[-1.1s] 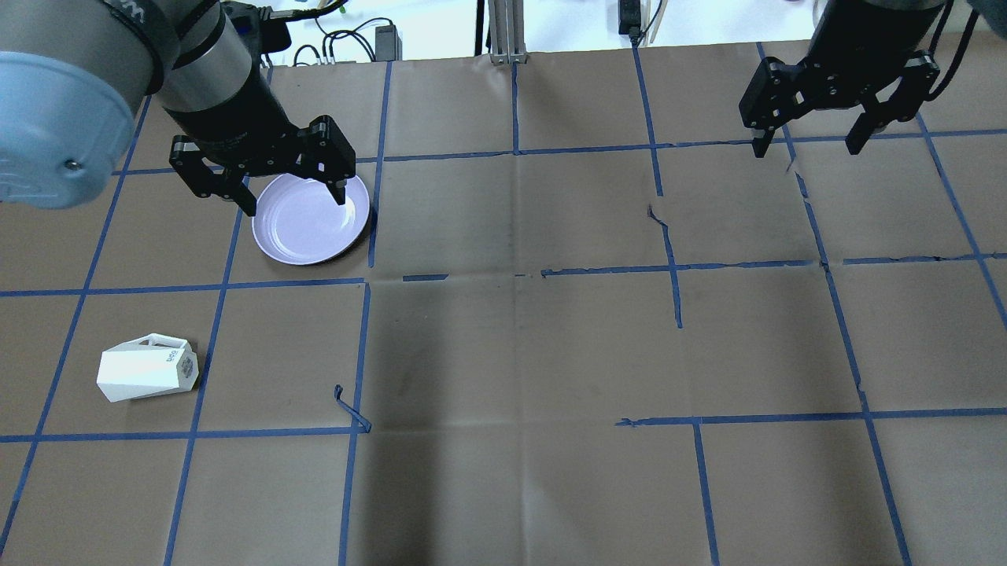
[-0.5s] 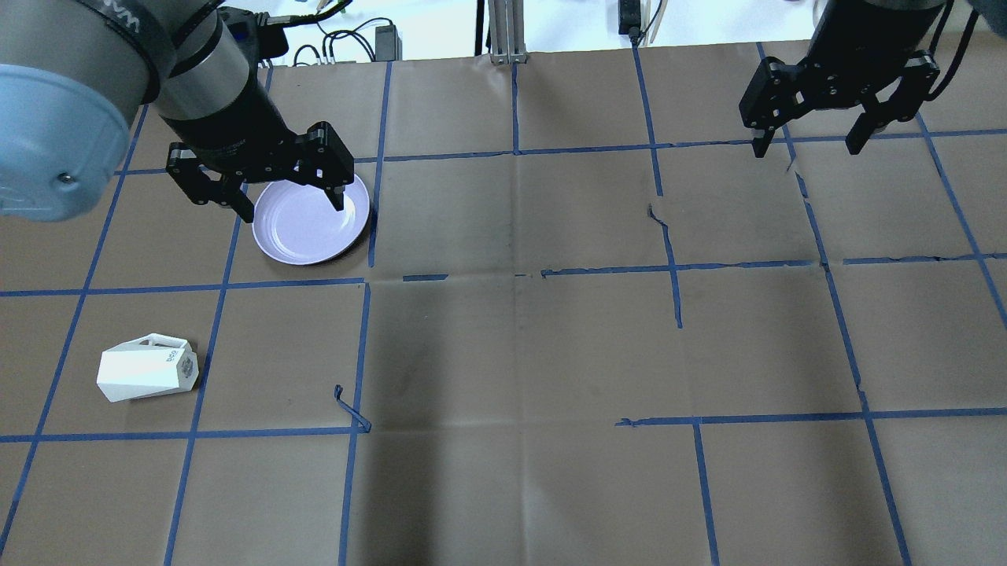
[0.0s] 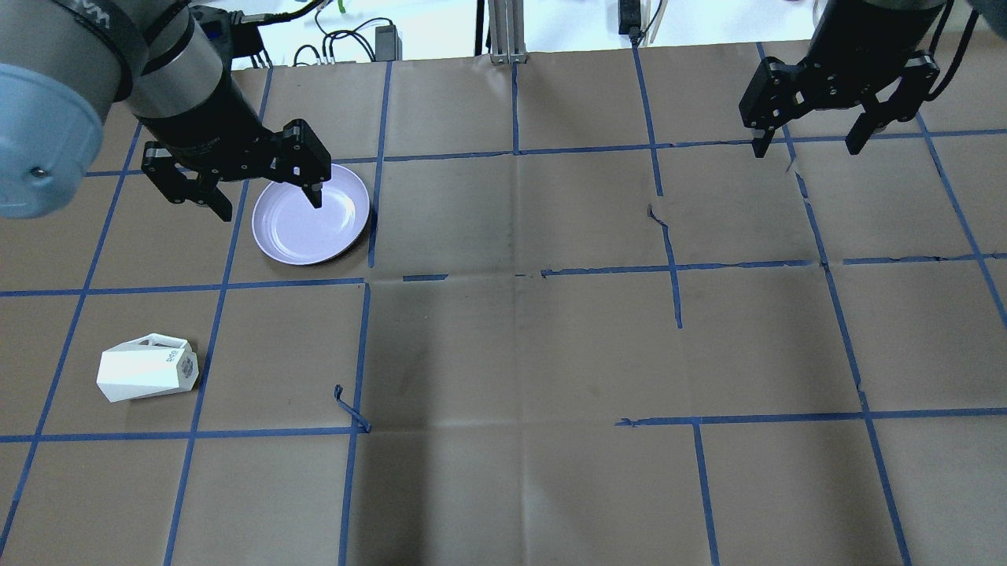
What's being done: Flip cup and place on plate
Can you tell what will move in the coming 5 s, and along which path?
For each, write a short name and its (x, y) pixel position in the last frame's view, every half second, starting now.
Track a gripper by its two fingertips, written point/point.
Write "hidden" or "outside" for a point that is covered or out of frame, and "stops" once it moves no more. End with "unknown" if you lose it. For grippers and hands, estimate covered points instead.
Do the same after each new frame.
white faceted cup: (148, 368) (148, 368) (148, 368) (148, 368) (148, 368) (148, 368) (148, 368) (148, 366) (146, 362) (132, 352) (97, 324)
robot's left gripper: (232, 211)/(313, 199) (122, 204)/(202, 193) outside/(31, 245) outside outside (36, 348)/(39, 338) (103, 359)/(83, 348) (131, 359)/(103, 348) (135, 350)/(120, 344) (121, 343)/(119, 342) (72, 313)/(70, 311)

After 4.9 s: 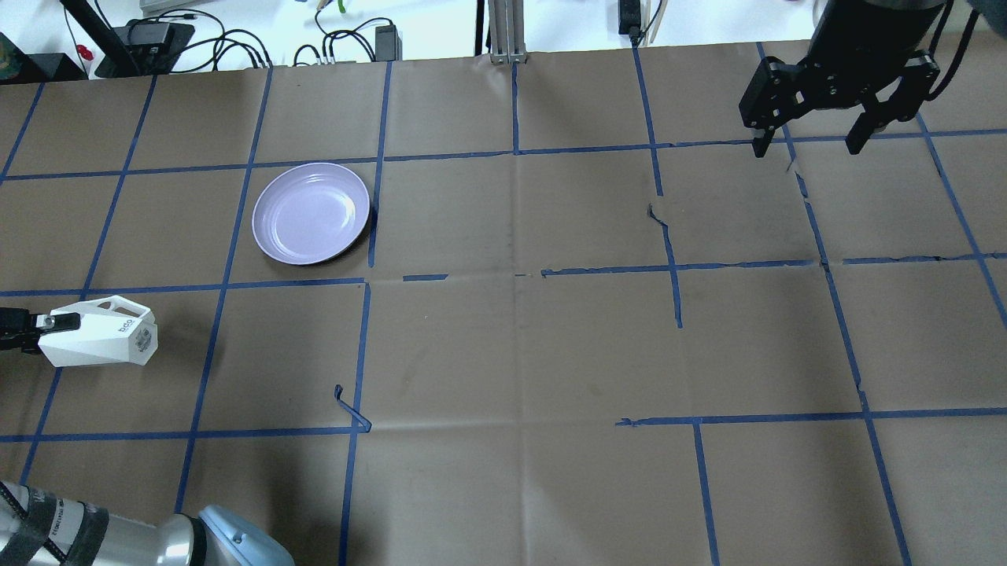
white faceted cup: (98, 333) (93, 283) (127, 230) (185, 178) (239, 166) (293, 187) (310, 206) stops
robot's left gripper: (81, 320)/(79, 318) (61, 272)/(59, 269) (123, 205)/(123, 202) (201, 147)/(204, 146) (260, 145)/(264, 145) (309, 167)/(312, 167) (323, 186)/(326, 186) (305, 187)/(336, 186) (260, 185)/(322, 186) (234, 206)/(310, 202) (244, 223)/(326, 216)

